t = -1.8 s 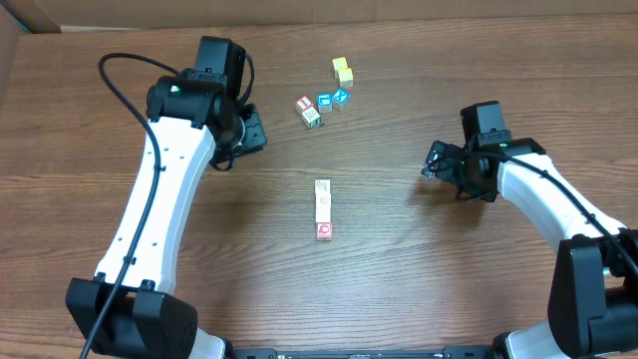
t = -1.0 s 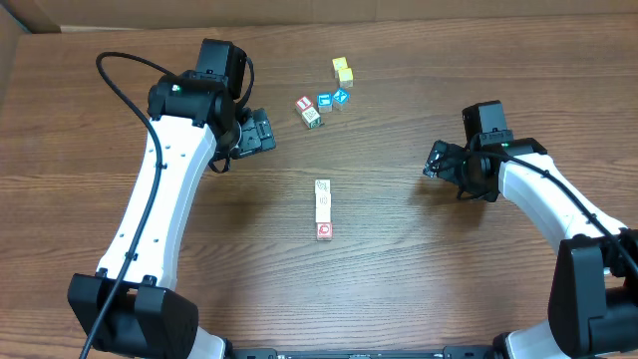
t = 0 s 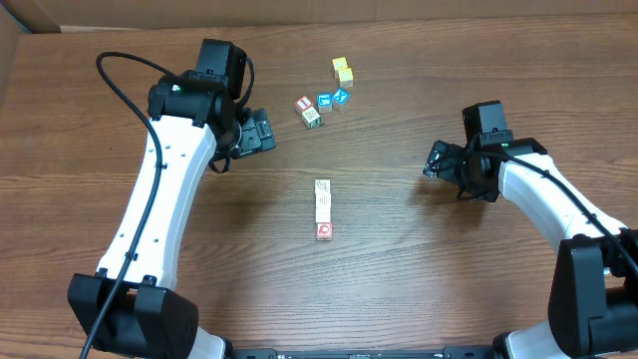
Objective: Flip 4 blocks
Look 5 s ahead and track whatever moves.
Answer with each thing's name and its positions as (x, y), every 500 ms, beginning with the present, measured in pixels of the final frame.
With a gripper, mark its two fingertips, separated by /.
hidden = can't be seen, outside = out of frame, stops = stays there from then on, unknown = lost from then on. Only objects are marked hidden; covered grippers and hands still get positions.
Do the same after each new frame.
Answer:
robot's right gripper: (430, 167)/(472, 183) (430, 167)/(472, 183) (432, 160)/(474, 177) (496, 129)/(548, 150) (549, 203)/(602, 216) (534, 203)/(587, 195) (476, 203)/(535, 184) (455, 209)/(506, 199) stops

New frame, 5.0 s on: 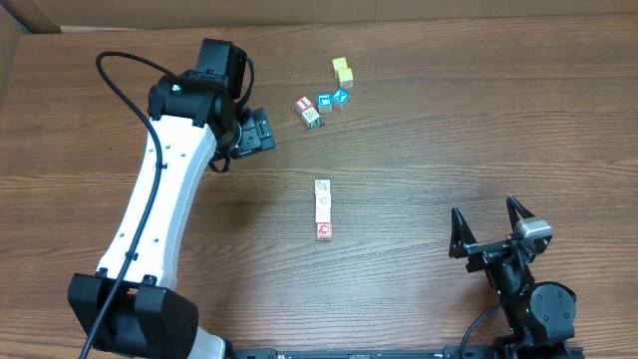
robot's left gripper: (209, 158)/(260, 142) (185, 162)/(242, 143) (168, 201)/(229, 182) (192, 206)/(246, 191) (184, 183)/(236, 185) (156, 198)/(210, 207) (180, 195)/(227, 197) (201, 213)/(247, 209) stops

